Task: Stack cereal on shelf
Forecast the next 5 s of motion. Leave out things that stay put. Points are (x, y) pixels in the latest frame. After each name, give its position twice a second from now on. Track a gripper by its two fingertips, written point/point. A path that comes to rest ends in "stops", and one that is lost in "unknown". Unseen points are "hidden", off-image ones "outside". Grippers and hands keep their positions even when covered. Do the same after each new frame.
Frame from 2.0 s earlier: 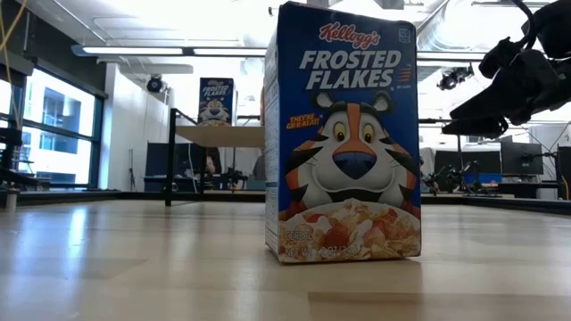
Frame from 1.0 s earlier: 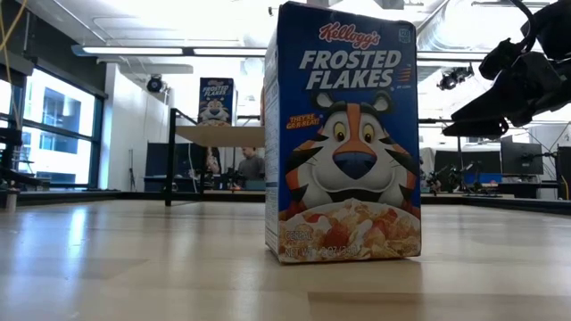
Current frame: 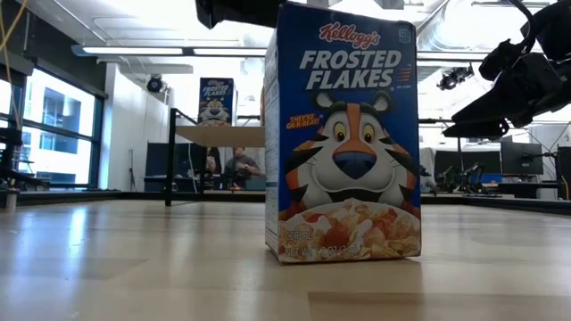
blue Frosted Flakes cereal box: (343, 136) (343, 136) (343, 136) (342, 137) (339, 139) (340, 141) (306, 109) (240, 49) (203, 21) (197, 30) (207, 64)
robot's left gripper: (305, 24)/outside (310, 43)/outside (315, 89)/(355, 27) (320, 96)/(350, 52) (320, 95)/(341, 64) (325, 93)/(343, 69) (327, 82)/(337, 66) (251, 17)/(250, 4) (210, 2)/outside (200, 15)/(196, 14) (211, 49)/(207, 48)

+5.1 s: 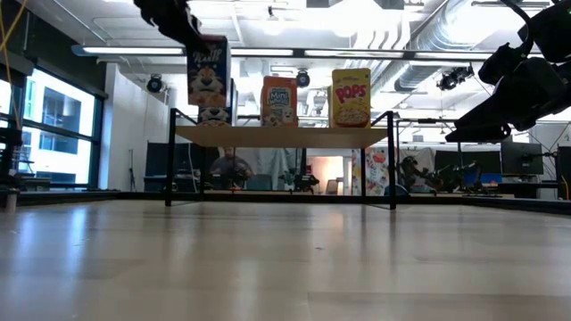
blue Frosted Flakes cereal box: (209, 71) (211, 91) (212, 94) stops
robot's left gripper: (212, 54)/(209, 53) (215, 77)/(212, 75) (216, 81)/(212, 77) (216, 81)/(212, 77) (214, 74)/(210, 68) (207, 53)/(204, 46) (213, 25)/(210, 12) outside outside (289, 1)/outside outside
robot's right gripper: (453, 126)/(444, 140) (453, 127)/(444, 140) (453, 127)/(444, 140) (453, 127)/(444, 140) (453, 127)/(444, 140) (453, 127)/(444, 140) (453, 127)/(444, 140) (453, 127)/(444, 140) (452, 128)/(443, 139) (451, 130)/(442, 138) (438, 104)/(437, 127)

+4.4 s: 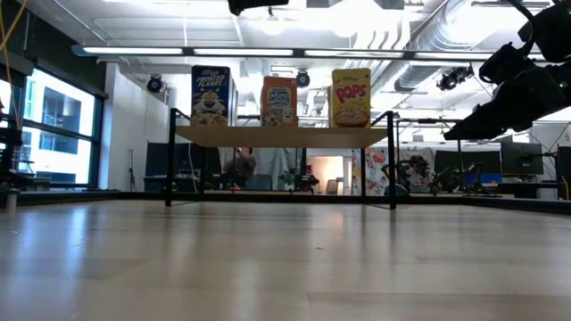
robot's right gripper: (451, 130)/(442, 138) (439, 106)/(438, 130) (443, 60)/(433, 96) outside/(445, 29) (481, 3)/(460, 46) outside/(517, 37) outside/(566, 23) outside outside outside outside

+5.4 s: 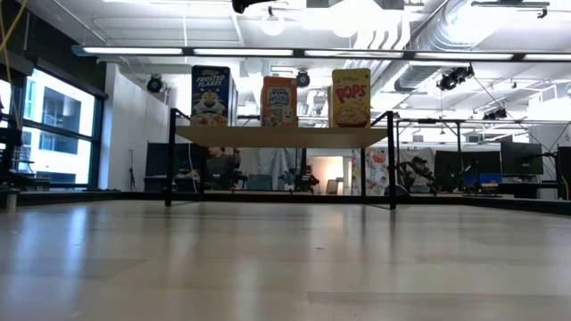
orange Mini-Wheats cereal box: hidden hidden hidden hidden hidden (335, 21) (311, 29) (294, 41) (290, 62) (289, 83) (284, 87)
robot's left gripper: outside outside outside (284, 13)/outside (263, 43)/(263, 23) (240, 71)/(241, 57) (219, 68)/(222, 56) (214, 60)/(218, 48) stops
robot's right gripper: outside outside outside outside outside/(472, 7) outside/(345, 4) (322, 5)/(323, 12) (301, 19)/(302, 24) (296, 46)/(296, 49) (294, 62)/(294, 65) (289, 67)/(289, 70)

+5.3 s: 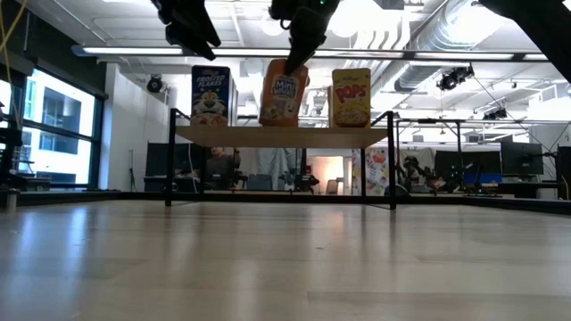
robot's left gripper: (215, 59)/(219, 47) (215, 59)/(219, 47) (215, 59)/(219, 47) (215, 59)/(219, 47) (215, 59)/(219, 47) (215, 59)/(219, 47) (215, 59)/(219, 47) (215, 59)/(219, 47) (204, 44)/(204, 25) outside (147, 31)/(128, 2)
robot's right gripper: (287, 71)/(287, 73) (287, 71)/(287, 74) (286, 71)/(286, 73) (282, 70)/(283, 72) (278, 68)/(280, 70) (279, 60)/(280, 62) (285, 33)/(286, 37) outside outside outside outside

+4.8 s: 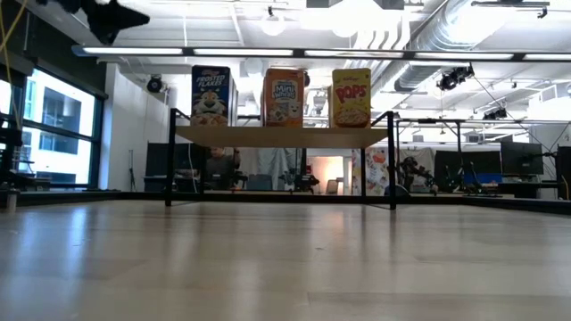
robot's left gripper: (151, 20)/outside (140, 42)/(118, 15) (141, 69)/(120, 46) (147, 79)/(128, 58) (147, 74)/(128, 58) (146, 79)/(124, 67) stops
robot's right gripper: outside outside outside outside outside/(441, 11) (463, 31)/(442, 54) (466, 72)/(445, 92) (451, 76)/(438, 91) (452, 67)/(441, 82) stops

